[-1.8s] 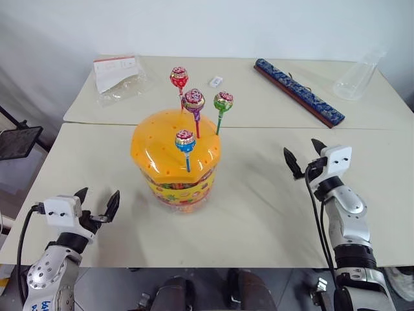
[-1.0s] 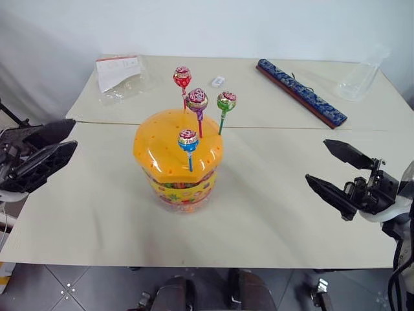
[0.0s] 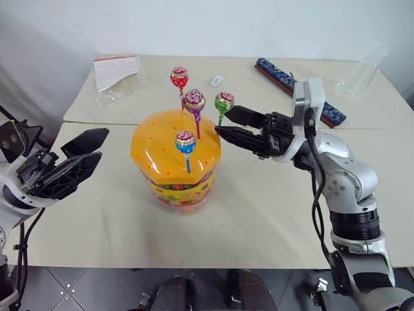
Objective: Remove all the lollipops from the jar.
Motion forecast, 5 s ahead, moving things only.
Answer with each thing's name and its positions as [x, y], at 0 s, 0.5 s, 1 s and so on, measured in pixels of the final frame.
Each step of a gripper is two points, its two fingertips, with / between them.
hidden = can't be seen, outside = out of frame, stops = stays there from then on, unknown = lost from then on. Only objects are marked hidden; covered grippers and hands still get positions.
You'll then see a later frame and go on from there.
green lollipop: [223, 110] [285, 96] [316, 151] hidden hidden [287, 185] [291, 183] [289, 182] [289, 183] [292, 185] [292, 185]
blue lollipop: [186, 148] [190, 148] [180, 149] [177, 150] [177, 151] [172, 154] [199, 100] [309, 162] [316, 168] [281, 150] [269, 146]
purple lollipop: [195, 109] [198, 109] [187, 109] [185, 110] [185, 111] [180, 111] [181, 111] [177, 111] [175, 112] [182, 113] [183, 112]
red lollipop: [180, 84] [184, 84] [173, 85] [171, 86] [170, 87] [165, 87] [168, 85] [163, 87] [162, 87] [168, 87] [169, 87]
left gripper: [109, 130]/[102, 154] [117, 128]/[109, 159] [118, 134]/[110, 170] [91, 141]/[82, 174] [85, 149]/[74, 181] [98, 157]/[87, 193] [96, 148]/[84, 188] [116, 144]/[109, 192] [109, 135]/[107, 175] [101, 132]/[101, 164] [103, 133]/[103, 164]
right gripper: [215, 128]/[223, 113] [278, 109]/[284, 100] [315, 158]/[320, 147] [275, 195]/[271, 165] [213, 195]/[205, 155] [174, 176]/[176, 159] [190, 121]/[193, 114] [307, 171]/[309, 166] [305, 159]/[310, 144] [231, 138]/[234, 112] [188, 137]/[190, 117]

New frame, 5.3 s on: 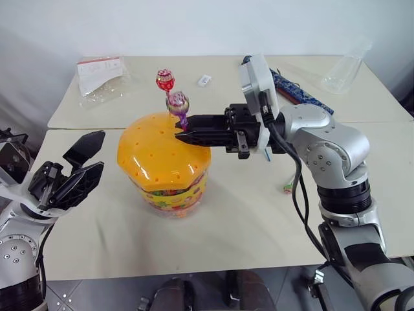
green lollipop: [290, 185] [292, 185] [291, 184] [289, 183] [287, 183] [283, 182] stops
blue lollipop: [264, 146] [265, 144] [262, 144] [261, 144] [260, 143] [256, 144] stops
purple lollipop: [179, 112] [261, 27] [298, 84] [306, 145] [310, 181] hidden hidden hidden [305, 180] stops
red lollipop: [166, 87] [167, 87] [164, 87] [160, 87] [158, 87] [153, 89] [155, 66] [221, 66] [308, 129] [316, 158] [324, 182]
left gripper: [105, 132]/[103, 163] [105, 128]/[103, 161] [100, 129]/[98, 162] [92, 131]/[90, 162] [75, 138]/[76, 164] [52, 153]/[55, 178] [40, 151]/[42, 177] [60, 144]/[57, 177] [87, 146]/[81, 185] [83, 154]/[80, 188] [80, 163]/[88, 187]
right gripper: [175, 135]/[175, 124] [231, 57]/[232, 50] [260, 82]/[263, 70] [252, 104]/[256, 85] [203, 108]/[208, 85] [142, 106]/[151, 85] [140, 81]/[145, 71] [206, 77]/[209, 73] [294, 133]/[299, 124] [289, 149]/[297, 129] [265, 167]/[274, 136]

